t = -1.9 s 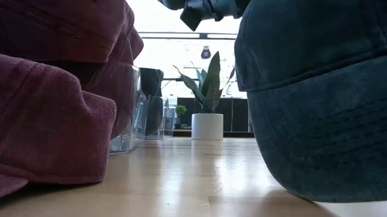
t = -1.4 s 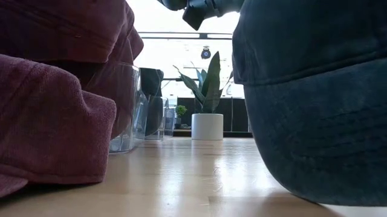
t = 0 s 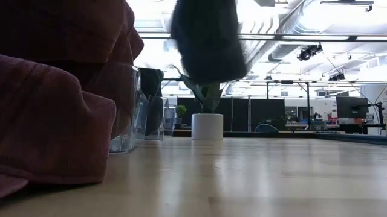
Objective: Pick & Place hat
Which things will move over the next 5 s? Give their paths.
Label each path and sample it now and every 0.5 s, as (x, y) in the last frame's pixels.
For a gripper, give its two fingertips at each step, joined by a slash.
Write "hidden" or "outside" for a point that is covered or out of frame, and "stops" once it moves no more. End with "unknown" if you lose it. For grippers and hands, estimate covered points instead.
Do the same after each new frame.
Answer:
dark teal baseball cap: (207, 33) (173, 32) (156, 41) (147, 55) (137, 43) (142, 61) (152, 77) (148, 80) (142, 83) stops
robot's left gripper: outside outside (159, 10)/(159, 10) (144, 27)/(144, 27) (145, 16)/(145, 16) (148, 32)/(148, 33) (149, 51)/(149, 51) (128, 52)/(127, 52) (106, 52)/(106, 52) (117, 46)/(115, 40) (126, 42)/(126, 41)

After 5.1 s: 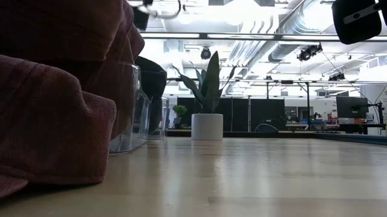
maroon baseball cap: (45, 124) (45, 124) (45, 124) (45, 124) (45, 124) (45, 124) (45, 124) (82, 126) (160, 121) (288, 89) (326, 112)
robot's left gripper: (121, 51)/(121, 49) (127, 51)/(127, 51) (113, 12)/(113, 12) outside outside outside outside outside outside outside outside
robot's right gripper: outside outside outside outside outside outside/(207, 4) (89, 125)/(109, 130) (88, 126)/(91, 125) (300, 88)/(299, 88) (278, 20)/(278, 20) (368, 83)/(366, 83)

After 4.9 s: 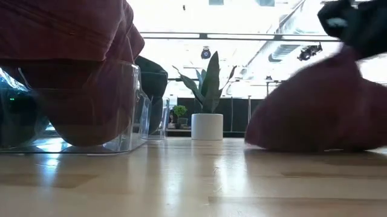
maroon baseball cap: (323, 108) (335, 125) (345, 138) (345, 138) (327, 138) (290, 135) (254, 131) stops
robot's left gripper: outside outside outside outside outside outside outside (251, 7)/(251, 7) (258, 95)/(258, 95) (312, 79)/(312, 79) (278, 111)/(278, 111)
robot's right gripper: (333, 67)/(332, 67) outside (356, 94)/(342, 94) (346, 156)/(345, 156) (306, 119)/(300, 120) (352, 152)/(352, 152) (259, 113)/(259, 113) (357, 96)/(357, 96) (348, 135)/(348, 135) (335, 123)/(335, 123) (366, 118)/(352, 124)

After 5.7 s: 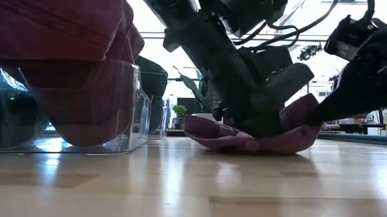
maroon baseball cap: (255, 130) (269, 129) (283, 126) (297, 120) (295, 124) (293, 127) (296, 129) (307, 127) (314, 123) (319, 119) (323, 115)
robot's left gripper: (284, 130)/(284, 130) (290, 105)/(290, 105) (285, 135)/(285, 135) (295, 142)/(295, 142) (296, 75)/(296, 75) (309, 30)/(311, 28) (252, 114)/(247, 129) (270, 117)/(270, 117) (305, 75)/(306, 75) (312, 72)/(312, 72) (333, 60)/(335, 58)
robot's right gripper: (307, 122)/(306, 123) (327, 112)/(326, 113) (337, 118)/(337, 118) (360, 95)/(358, 96) outside/(374, 96) outside outside outside outside/(382, 103) outside/(369, 105) outside

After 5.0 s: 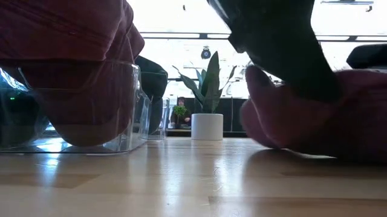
maroon baseball cap: (323, 115) (327, 117) (330, 119) (333, 121) (337, 125) (340, 128) (343, 129) (332, 123) (312, 113) (291, 102) (282, 90)
robot's left gripper: (333, 60)/(335, 58) (349, 41)/(362, 25) outside (314, 72)/(314, 72) (386, 3)/outside outside outside/(381, 125) (377, 78)/(377, 80) (292, 58)/(292, 58) (283, 50)/(283, 50) (280, 39)/(280, 39)
robot's right gripper: outside outside outside outside outside outside outside outside outside outside (357, 122)/(328, 89)

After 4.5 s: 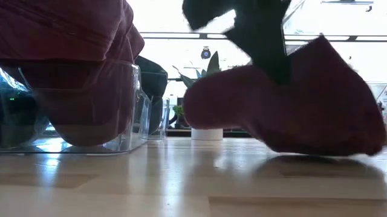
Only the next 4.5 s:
maroon baseball cap: (291, 102) (282, 90) (288, 79) (326, 76) (342, 69) hidden (374, 52) (357, 108) (357, 122) (357, 128)
robot's left gripper: (283, 50)/(283, 50) (280, 39)/(280, 39) (277, 20)/(277, 20) (308, 31)/(309, 27) outside outside outside (275, 42)/(271, 28) (281, 48)/(280, 36) (281, 47)/(282, 37)
robot's right gripper: outside (357, 122)/(328, 89) (356, 137)/(351, 133) outside outside outside outside (368, 50)/(346, 64) outside/(366, 70) outside/(386, 111)

